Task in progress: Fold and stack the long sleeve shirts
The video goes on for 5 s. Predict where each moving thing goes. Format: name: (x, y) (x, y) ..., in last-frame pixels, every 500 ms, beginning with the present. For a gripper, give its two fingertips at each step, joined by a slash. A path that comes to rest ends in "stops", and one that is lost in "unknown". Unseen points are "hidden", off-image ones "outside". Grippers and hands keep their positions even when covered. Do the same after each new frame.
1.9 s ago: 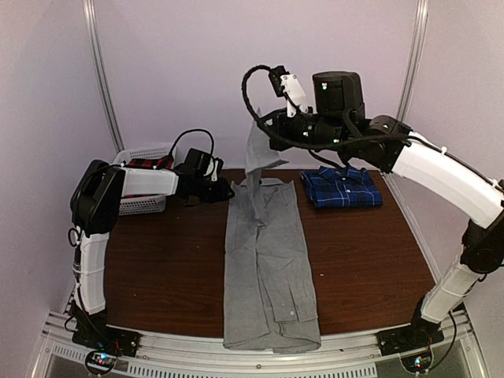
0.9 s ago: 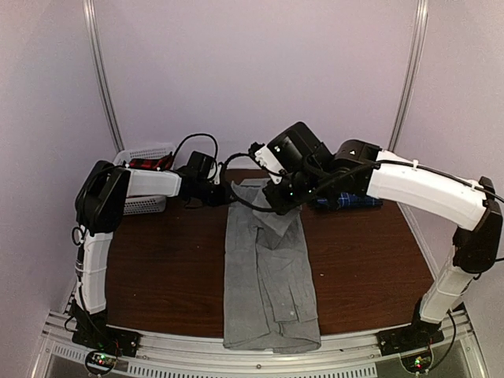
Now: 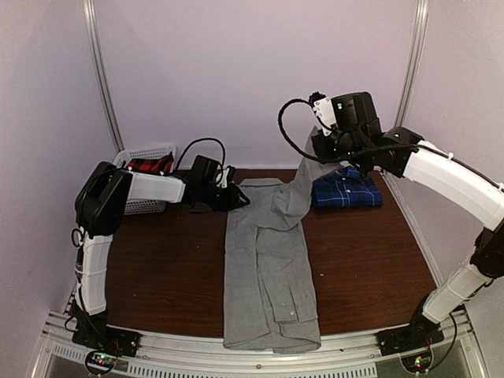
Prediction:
robot's left gripper: (244, 205)/(249, 203) (268, 209)/(272, 207) (279, 214)/(283, 211) (279, 215)/(283, 212) (278, 216)/(282, 213) (279, 215)/(283, 212) (276, 211)/(281, 209) stops
robot's right gripper: (319, 137)/(320, 137) (312, 143)/(314, 142) (306, 154)/(311, 152) (341, 214)/(359, 216) (341, 227)/(356, 234) (342, 229)/(346, 230) (348, 200)/(348, 200) (339, 172)/(339, 172) (290, 190)/(290, 190) (298, 176)/(298, 176) (287, 171)/(287, 171)

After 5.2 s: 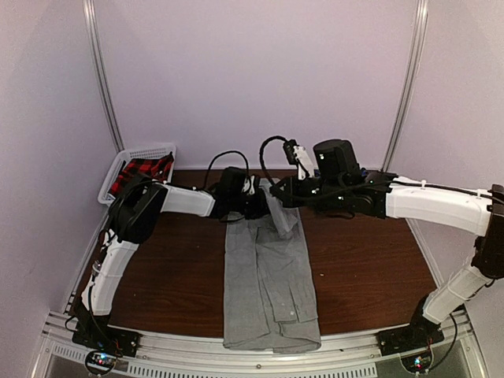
robot's left gripper: (276, 208)/(279, 206) (274, 209)/(277, 207) (244, 191)/(250, 187) (232, 211)/(239, 209) (236, 252)/(243, 251) (238, 263)/(245, 262) (240, 267)/(243, 266) (239, 276)/(241, 276) (239, 275)/(241, 275) (238, 277)/(240, 277) (228, 283)/(234, 283)
robot's right gripper: (271, 190)/(271, 190) (257, 207)/(257, 207) (245, 257)/(254, 252) (269, 263)/(281, 258) (265, 266)/(277, 263) (269, 266)/(282, 263) (267, 266)/(277, 263) (266, 267)/(275, 265) (266, 258)/(266, 258) (268, 261)/(268, 261) (266, 293)/(266, 293)

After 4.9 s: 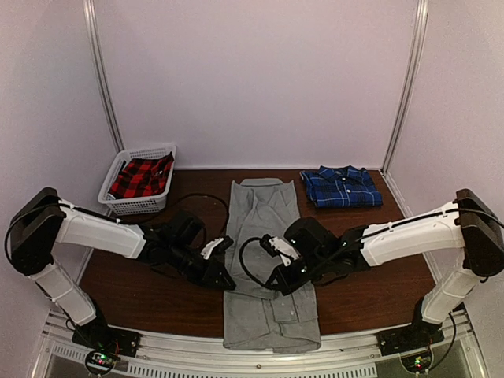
robot's left gripper: (229, 287)/(235, 287) (226, 282)/(233, 282) (230, 281)/(236, 281) (233, 259)/(240, 258) (237, 201)/(242, 199) (233, 195)/(238, 193) (234, 195)/(238, 193) (233, 184)/(238, 182) (240, 209)/(245, 207) (254, 218)/(259, 216) (255, 231)/(260, 229)
robot's right gripper: (267, 286)/(267, 286) (261, 304)/(262, 303) (263, 292)/(270, 287) (275, 224)/(280, 224) (257, 202)/(259, 203) (254, 204)/(256, 206) (251, 189)/(257, 194) (257, 184)/(264, 188) (273, 221)/(277, 224) (276, 224)/(281, 227) (283, 233)/(288, 236)

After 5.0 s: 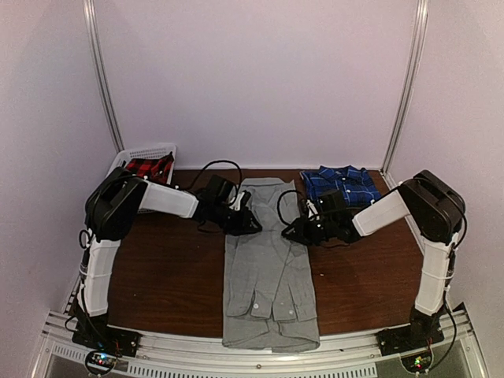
grey long sleeve shirt: (269, 269) (269, 269) (269, 269) (269, 269) (269, 269) (264, 261) (257, 251) stops
robot's left gripper: (255, 231)/(260, 229) (249, 215)/(255, 213) (216, 261)/(223, 259) (218, 262)/(225, 260) (223, 256)/(228, 255) (226, 250)/(226, 250) (222, 230)/(224, 230) (213, 231)/(219, 230) (227, 271)/(233, 271) (236, 291)/(241, 291) (221, 279)/(228, 279)
robot's right gripper: (283, 233)/(288, 236) (294, 228)/(300, 231) (304, 261)/(311, 262) (305, 265)/(314, 267) (300, 256)/(307, 257) (292, 248)/(296, 249) (284, 238)/(292, 239) (295, 247)/(302, 248) (288, 257)/(295, 257) (293, 259)/(301, 259) (302, 285)/(310, 285)

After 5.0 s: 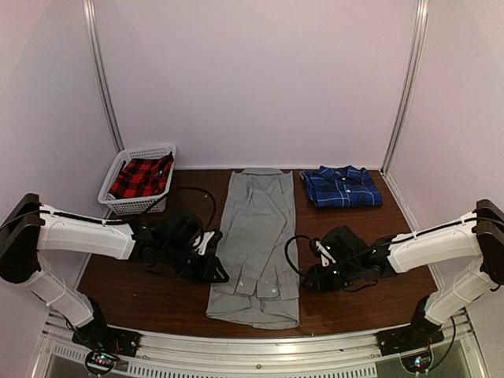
grey long sleeve shirt: (257, 252) (257, 252) (260, 253) (262, 254) (262, 254) (262, 254) (262, 254) (261, 258) (257, 262) (255, 256) (254, 242)
robot's left gripper: (221, 279)/(228, 279) (210, 291)/(217, 291) (213, 299)/(218, 299) (213, 307)/(219, 307) (211, 294)/(219, 293) (218, 296)/(225, 294) (223, 296)/(227, 295) (224, 301)/(225, 301) (221, 303)/(221, 303) (222, 277)/(223, 277) (220, 245)/(220, 245)
robot's right gripper: (302, 285)/(310, 285) (296, 299)/(304, 300) (299, 309)/(299, 309) (306, 308)/(314, 308) (302, 300)/(310, 302) (301, 299)/(308, 301) (302, 299)/(306, 301) (303, 304)/(303, 304) (302, 305)/(302, 305) (291, 271)/(291, 271) (283, 234)/(283, 234)

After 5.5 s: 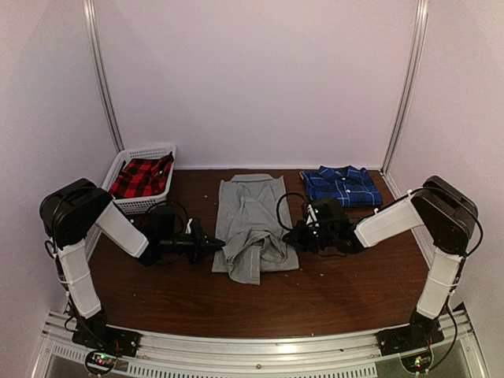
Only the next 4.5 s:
robot's left gripper: (224, 245)/(224, 244) (217, 247)/(222, 236) (210, 233)/(218, 225) (215, 255)/(225, 251) (217, 260)/(228, 258) (226, 246)/(227, 246) (220, 222)/(224, 220) (219, 215)/(231, 208) (219, 208)/(232, 201) (209, 202)/(221, 195)
robot's right gripper: (284, 238)/(284, 238) (283, 232)/(290, 236) (289, 225)/(300, 227) (282, 249)/(294, 247) (281, 254)/(292, 252) (282, 241)/(282, 241) (277, 209)/(286, 209) (282, 204)/(296, 205) (246, 246)/(256, 242) (233, 251)/(243, 247)

